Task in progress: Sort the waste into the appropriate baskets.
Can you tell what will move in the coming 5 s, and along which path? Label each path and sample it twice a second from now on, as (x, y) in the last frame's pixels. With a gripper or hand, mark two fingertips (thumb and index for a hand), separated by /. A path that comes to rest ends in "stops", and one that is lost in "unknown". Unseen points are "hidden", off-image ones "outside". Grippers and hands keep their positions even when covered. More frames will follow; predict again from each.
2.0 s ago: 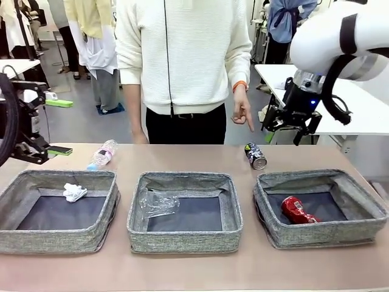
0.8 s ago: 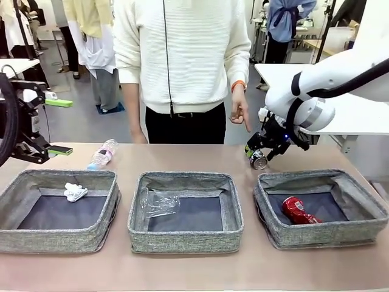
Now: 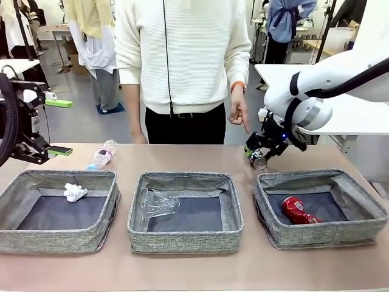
black drink can: (255, 156) (256, 156) (256, 156) (281, 147) (312, 137) (298, 145) (258, 113) (211, 72) (219, 52) stops
hand on the left: (146, 150)/(142, 158) (146, 150)/(142, 158) (146, 149)/(142, 158) (145, 150)/(140, 158) (142, 150)/(137, 159) (135, 151)/(131, 159) (138, 151)/(133, 160) (142, 151)/(138, 160) (155, 151)/(150, 159) stops
hand on the right: (232, 119)/(248, 133) (232, 119)/(247, 133) (231, 118)/(247, 132) (224, 132)/(235, 143) (214, 150)/(218, 159) (209, 152)/(213, 160) (211, 152)/(215, 161) (215, 152)/(219, 161) (223, 153)/(227, 162) stops
robot's right gripper: (259, 158)/(253, 157) (258, 158)/(257, 158) (262, 158)/(254, 156) (283, 151)/(273, 148) (317, 144)/(303, 142) (310, 150)/(296, 148) (260, 113)/(246, 110) (221, 78)/(204, 77) (229, 55)/(211, 54) stops

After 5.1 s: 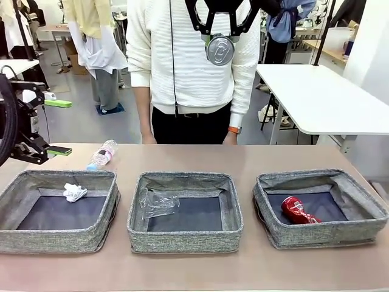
black drink can: (220, 49) (220, 49) (220, 49) (220, 49) (223, 54) (229, 61) (277, 112) (323, 164) (319, 180) (315, 205) (320, 206)
crushed red can: (300, 214) (300, 214) (300, 214) (300, 214) (300, 214) (300, 214) (300, 214) (300, 214) (299, 214) (295, 216) (295, 220)
hand on the right: (224, 154)/(227, 162) (222, 152)/(226, 160) (236, 137)/(243, 148) (252, 132)/(270, 146) (256, 135)/(282, 148) (256, 136)/(282, 148) (257, 135)/(282, 148) (257, 135)/(282, 148) (257, 136)/(283, 149) (257, 137)/(283, 149) (251, 139)/(274, 151)
robot's right gripper: (229, 54)/(211, 53) (229, 54)/(211, 53) (229, 54)/(211, 53) (229, 54)/(211, 53) (229, 54)/(211, 53) (233, 59)/(216, 58) (292, 116)/(275, 111) (333, 173)/(318, 166) (330, 181)/(311, 170) (332, 180)/(307, 164) (325, 176)/(295, 154)

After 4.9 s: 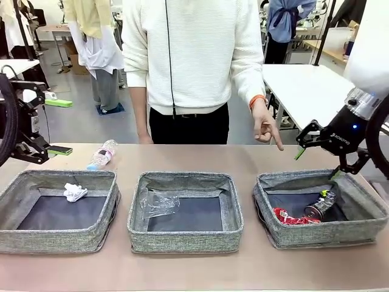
hand on the left: (153, 151)/(148, 159) (143, 151)/(139, 160) (136, 151)/(131, 159) (136, 151)/(131, 159) (137, 150)/(133, 158) (145, 145)/(141, 154) (143, 124)/(132, 131) (138, 119)/(117, 129) stops
hand on the right: (257, 137)/(283, 150) (227, 147)/(237, 156) (211, 150)/(215, 159) (206, 153)/(210, 161) (208, 153)/(213, 161) (217, 153)/(221, 162) (219, 155)/(223, 164) stops
robot's left gripper: (70, 107)/(70, 149) (70, 107)/(70, 149) (70, 107)/(70, 149) (70, 107)/(70, 149) (70, 107)/(70, 149) (70, 107)/(70, 149) (70, 107)/(70, 149) (70, 107)/(70, 149) (73, 112)/(71, 151) (114, 128)/(93, 143) (92, 117)/(65, 113)
robot's right gripper: (332, 179)/(300, 158) (295, 133)/(279, 98) (312, 121)/(320, 75) (305, 112)/(311, 66) stops

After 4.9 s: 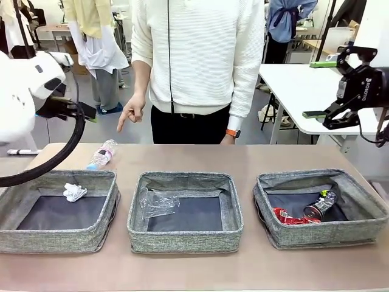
clear plastic bottle with blue cap: (103, 155) (103, 155) (103, 155) (103, 155) (103, 155) (103, 155) (102, 154) (96, 151) (91, 148) (92, 150) (93, 151)
hand on the left: (139, 120)/(118, 131) (138, 120)/(118, 132) (138, 120)/(118, 132) (138, 121)/(118, 133) (140, 122)/(120, 134) (142, 122)/(122, 134) (142, 122)/(122, 133) (142, 124)/(130, 134) (141, 130)/(137, 138) (138, 139)/(134, 148) (135, 148)/(131, 158)
hand on the right: (221, 156)/(224, 164) (221, 156)/(224, 164) (220, 156)/(224, 164) (219, 156)/(223, 164) (219, 156)/(223, 164) (219, 156)/(223, 164) (219, 155)/(223, 164) (217, 155)/(221, 164) (213, 155)/(216, 163) (206, 153)/(210, 162) (200, 152)/(204, 161)
robot's left gripper: (97, 119)/(71, 116) (104, 123)/(78, 121) (100, 134)/(77, 127) (110, 144)/(90, 139) (115, 156)/(96, 154) (108, 159)/(105, 158) (107, 157)/(105, 157) (106, 157)/(101, 157) (92, 138)/(85, 140) (98, 164)/(91, 167) (102, 150)/(95, 153)

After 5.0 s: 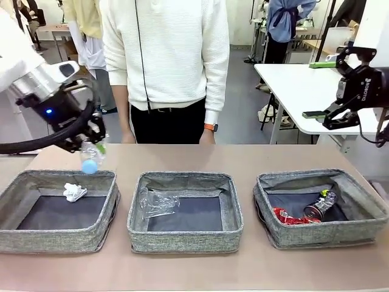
clear plastic bottle with blue cap: (93, 151) (137, 99) (176, 61) (181, 64) (182, 64) (182, 64) (182, 64) (182, 64) (182, 64) (182, 67) (186, 102)
hand on the left: (135, 148)/(131, 158) (137, 150)/(133, 159) (141, 151)/(137, 159) (152, 151)/(147, 159) (155, 151)/(150, 160) (154, 151)/(150, 159) (171, 127)/(173, 134) (182, 128)/(186, 136) (183, 143)/(180, 157) (182, 142)/(178, 155) (181, 142)/(177, 154)
hand on the right: (200, 152)/(204, 161) (205, 152)/(209, 161) (211, 152)/(215, 161) (219, 154)/(223, 163) stops
robot's left gripper: (102, 150)/(95, 153) (150, 89)/(140, 94) (189, 70)/(178, 73) (192, 74)/(181, 77) (192, 74)/(181, 77) (192, 74)/(181, 77) (192, 74)/(181, 77) (192, 74)/(181, 77) (192, 74)/(181, 77) (192, 74)/(181, 77) (189, 112)/(179, 114)

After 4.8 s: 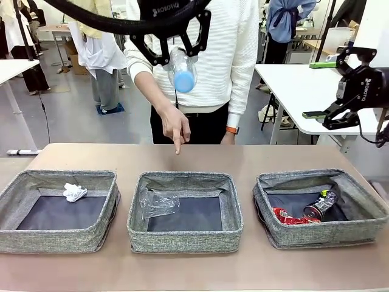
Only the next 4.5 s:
clear plastic bottle with blue cap: (182, 69) (191, 152) (197, 200) (198, 193) (218, 212) stops
hand on the left: (182, 142)/(177, 154) (181, 141)/(177, 154) (180, 141)/(176, 153) (179, 141)/(175, 153) (177, 140)/(174, 151) (160, 145)/(156, 155) (143, 149)/(138, 157) (132, 150)/(127, 158) (136, 150)/(132, 159) (148, 151)/(144, 160)
hand on the right: (221, 153)/(224, 162) (221, 154)/(224, 162) (221, 154)/(224, 162) (221, 154)/(224, 162) (220, 154)/(224, 162) (212, 153)/(216, 162) (205, 153)/(208, 162) (203, 155)/(207, 163) (206, 155)/(210, 164) (218, 156)/(222, 165)
robot's left gripper: (191, 81)/(180, 84) (194, 179)/(185, 181) (202, 192)/(193, 194) (213, 181)/(181, 185) (217, 172)/(183, 178) (217, 151)/(183, 160) (114, 94)/(95, 123) (38, 93)/(43, 130) stops

